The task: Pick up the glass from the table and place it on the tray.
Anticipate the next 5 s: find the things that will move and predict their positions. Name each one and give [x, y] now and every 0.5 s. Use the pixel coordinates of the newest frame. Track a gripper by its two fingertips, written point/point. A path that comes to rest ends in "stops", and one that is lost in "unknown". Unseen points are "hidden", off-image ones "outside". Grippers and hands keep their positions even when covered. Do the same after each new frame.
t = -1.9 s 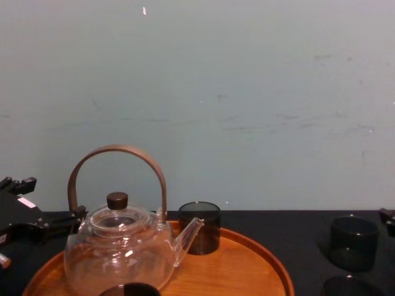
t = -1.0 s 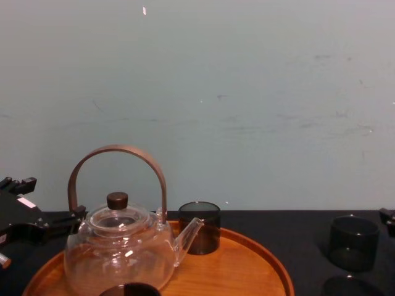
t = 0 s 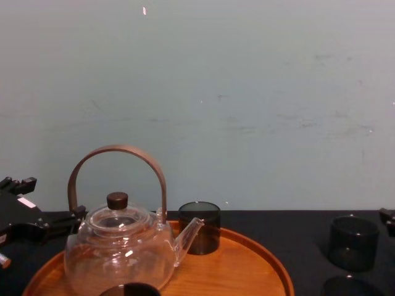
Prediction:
right gripper: [382, 214]/[394, 194] [383, 226]/[394, 205] [381, 247]/[394, 224] [360, 282]/[394, 253] [355, 289]/[394, 269] [350, 295]/[394, 284] [344, 295]/[394, 295] [333, 295]/[380, 295] [323, 295]/[366, 295] [317, 295]/[356, 295] [317, 295]/[353, 295]

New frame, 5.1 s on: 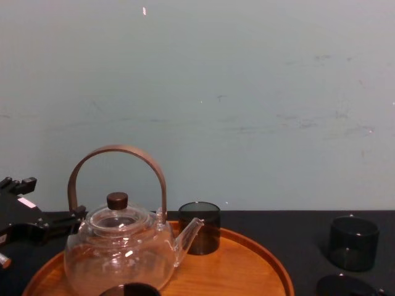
smoky glass cup: [346, 293] [346, 293] [347, 286] [327, 268] [283, 256] [243, 249] [221, 263] [214, 273] [209, 280] [204, 287] [202, 291]
right gripper: [317, 295]/[352, 295] [317, 295]/[352, 295] [316, 295]/[354, 284] [296, 289]/[335, 252] [253, 277]/[292, 241] [215, 270]/[254, 235] [193, 286]/[233, 248] [187, 295]/[227, 259] [182, 295]/[222, 269] [177, 295]/[217, 280] [175, 295]/[215, 288]

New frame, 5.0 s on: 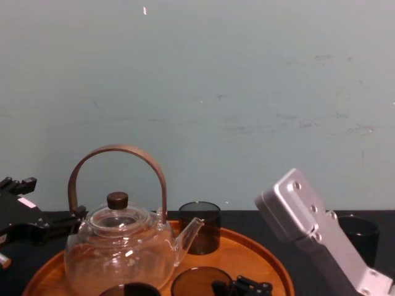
right gripper: [175, 295]/[215, 288] [173, 295]/[214, 290] [174, 295]/[217, 289] [184, 295]/[229, 291] [210, 295]/[254, 295] [276, 291]/[310, 280] [350, 284]/[371, 261] [386, 277]/[394, 249] [376, 271]/[394, 243] [366, 257]/[392, 233] [350, 249]/[384, 228]

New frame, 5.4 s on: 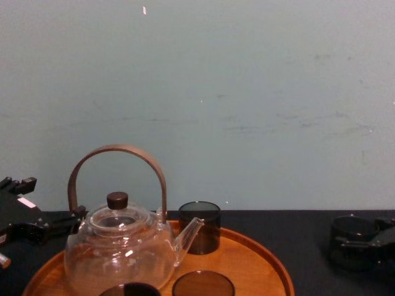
smoky glass cup: [353, 243] [351, 243] [351, 242] [351, 242] [351, 242] [350, 239] [345, 230] [320, 218] [293, 217] [270, 225] [248, 236]
right gripper: [337, 243]/[377, 224] [332, 241]/[371, 224] [329, 240]/[366, 223] [329, 240]/[366, 223] [329, 240]/[366, 223] [329, 237]/[366, 221] [324, 229]/[361, 211] [299, 220]/[335, 197] [272, 219]/[308, 194] [249, 227]/[284, 201] [226, 238]/[261, 211]

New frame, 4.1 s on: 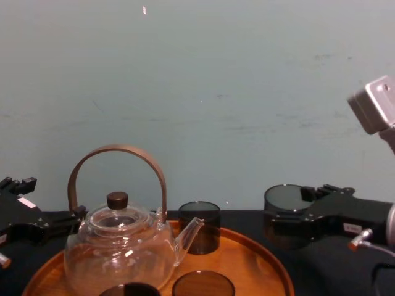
smoky glass cup: [288, 217] [266, 227] [244, 238] [230, 250] [226, 258] [228, 260] stops
right gripper: [267, 219]/[303, 194] [245, 230]/[279, 203] [222, 240]/[256, 213] [208, 253]/[243, 225] [205, 260]/[241, 234] [206, 263]/[244, 236] [208, 264]/[246, 235] [221, 271]/[259, 242] [244, 277]/[282, 247] [316, 251]/[354, 224] [358, 226]/[394, 203]

